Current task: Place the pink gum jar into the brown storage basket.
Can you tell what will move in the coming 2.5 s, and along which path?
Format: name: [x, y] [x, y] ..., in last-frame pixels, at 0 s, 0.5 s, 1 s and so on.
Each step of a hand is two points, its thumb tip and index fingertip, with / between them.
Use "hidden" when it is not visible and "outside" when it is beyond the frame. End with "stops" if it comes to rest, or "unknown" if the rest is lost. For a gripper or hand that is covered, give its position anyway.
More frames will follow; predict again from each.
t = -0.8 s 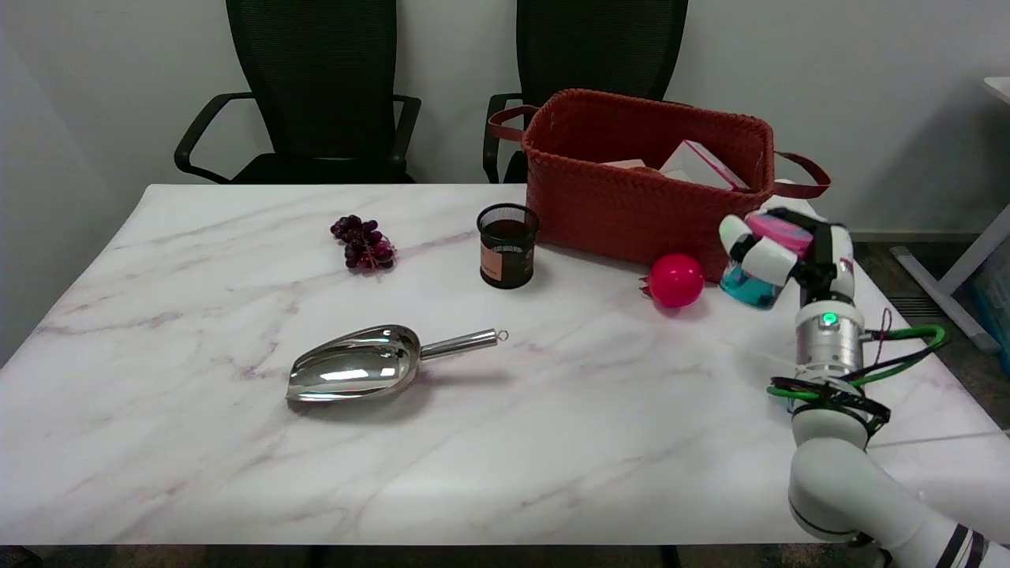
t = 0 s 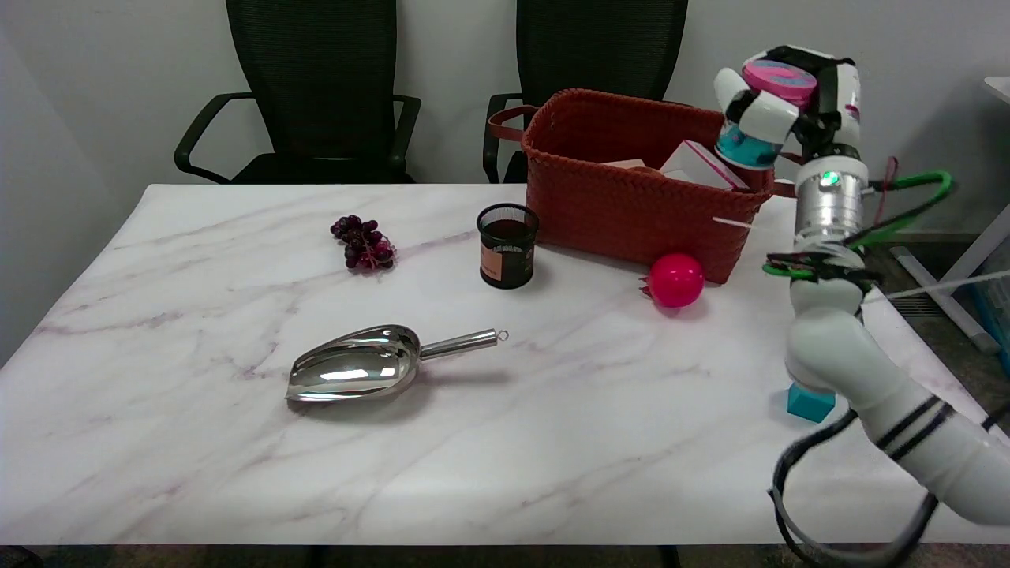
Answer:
pink-lidded gum jar: [764, 115] [711, 113] [683, 135] hidden hidden hidden
robot hand: [726, 77]/[754, 68] [674, 86]/[700, 75] [645, 116]/[671, 97] [633, 123]/[691, 62] [633, 120]/[713, 17] [686, 161]/[773, 17]

